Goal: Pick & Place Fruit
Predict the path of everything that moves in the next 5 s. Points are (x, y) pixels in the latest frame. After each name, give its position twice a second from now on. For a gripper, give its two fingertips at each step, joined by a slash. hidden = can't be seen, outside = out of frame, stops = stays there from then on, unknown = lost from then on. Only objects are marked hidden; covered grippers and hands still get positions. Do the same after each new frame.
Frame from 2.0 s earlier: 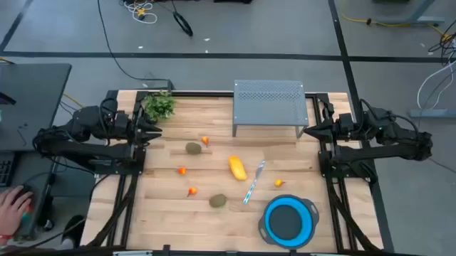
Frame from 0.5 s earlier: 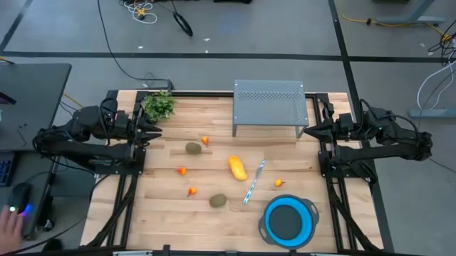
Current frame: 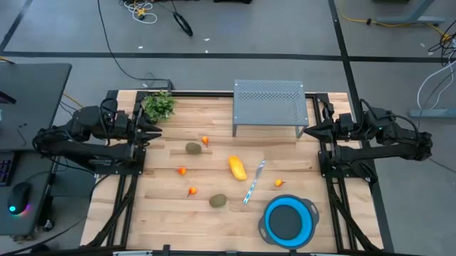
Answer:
robot's left gripper: (163, 130)/(163, 134) (163, 130)/(163, 134) (163, 130)/(163, 134) (163, 130)/(163, 134) (163, 130)/(163, 134) (163, 130)/(163, 134) (174, 134)/(174, 138) (192, 130)/(192, 133) (196, 119)/(197, 123) stops
robot's right gripper: (304, 131)/(303, 130) (304, 131)/(303, 130) (304, 131)/(303, 130) (304, 131)/(303, 130) (304, 131)/(303, 130) (304, 131)/(303, 130) (306, 127)/(306, 127) (309, 124)/(309, 124) (279, 148)/(279, 148) (277, 183)/(276, 179) (280, 201)/(279, 193)

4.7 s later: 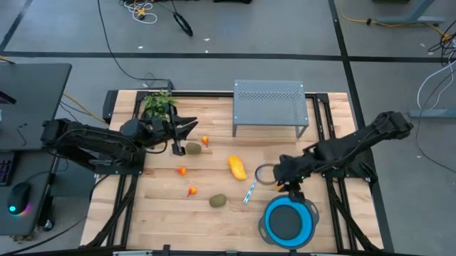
blue and gray collapsible colander: (289, 222) (289, 222) (289, 222) (289, 222) (287, 225) (277, 200) (269, 161) (263, 127) (256, 102) stops
robot's right gripper: (280, 193)/(279, 186) (280, 202)/(279, 193) (280, 206)/(278, 195) (281, 201)/(280, 197) (281, 200)/(280, 199) (277, 191)/(277, 189) (277, 138)/(277, 136) (277, 100)/(278, 99) (273, 92)/(273, 92) (275, 88)/(276, 88) (277, 90)/(278, 89)

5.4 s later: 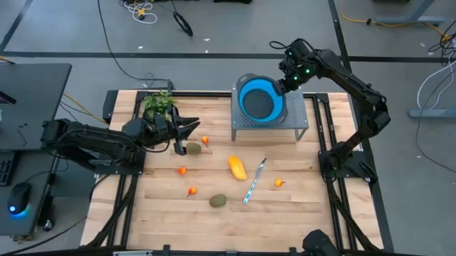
robot's right gripper: (277, 92)/(278, 92) (277, 87)/(279, 86) (275, 92)/(279, 91) (274, 96)/(279, 92) (279, 94)/(286, 86) (258, 107)/(263, 96) (253, 116)/(258, 105) (256, 120)/(259, 112) (255, 119)/(255, 117) stops

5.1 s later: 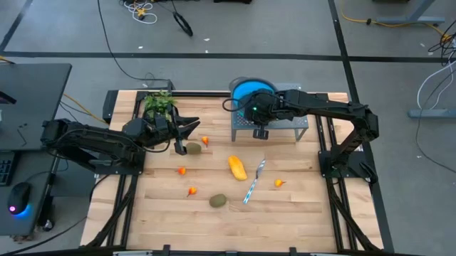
robot's right gripper: (253, 117)/(254, 114) (254, 123)/(254, 116) (253, 121)/(255, 110) (256, 154)/(257, 144) (254, 149)/(255, 138) (251, 146)/(253, 136) (252, 148)/(255, 138) (249, 147)/(253, 138) (251, 141)/(254, 136) (248, 135)/(248, 134) (248, 131)/(248, 131)

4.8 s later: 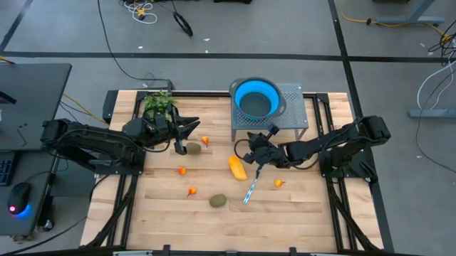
yellow mango: (237, 168) (237, 168) (237, 168) (237, 168) (237, 168) (237, 168) (237, 168) (232, 170) (229, 169) (228, 171) (230, 163)
robot's right gripper: (248, 132)/(248, 132) (248, 130)/(248, 129) (249, 127)/(249, 127) (248, 126)/(248, 126) (242, 140)/(242, 140) (237, 169)/(238, 165) (236, 171)/(239, 161) (234, 174)/(238, 163) (234, 175)/(235, 163) (229, 178)/(230, 165) (229, 176)/(230, 165)

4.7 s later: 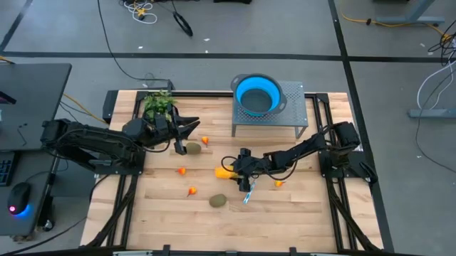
yellow mango: (228, 173) (230, 158) (233, 144) (240, 126) (248, 107) (254, 99) (256, 102) stops
robot's left gripper: (199, 118)/(200, 121) (199, 118)/(200, 121) (199, 118)/(200, 121) (199, 118)/(200, 121) (199, 118)/(200, 121) (199, 118)/(200, 121) (198, 114)/(200, 117) (202, 124)/(203, 127) (193, 146)/(195, 150) (180, 160)/(185, 172) (178, 164)/(183, 177)
robot's right gripper: (230, 178)/(231, 165) (230, 176)/(230, 165) (230, 158)/(233, 147) (255, 107)/(264, 98) (258, 100)/(269, 90) (257, 101)/(270, 89) (248, 152)/(251, 136) (251, 165)/(252, 151) stops

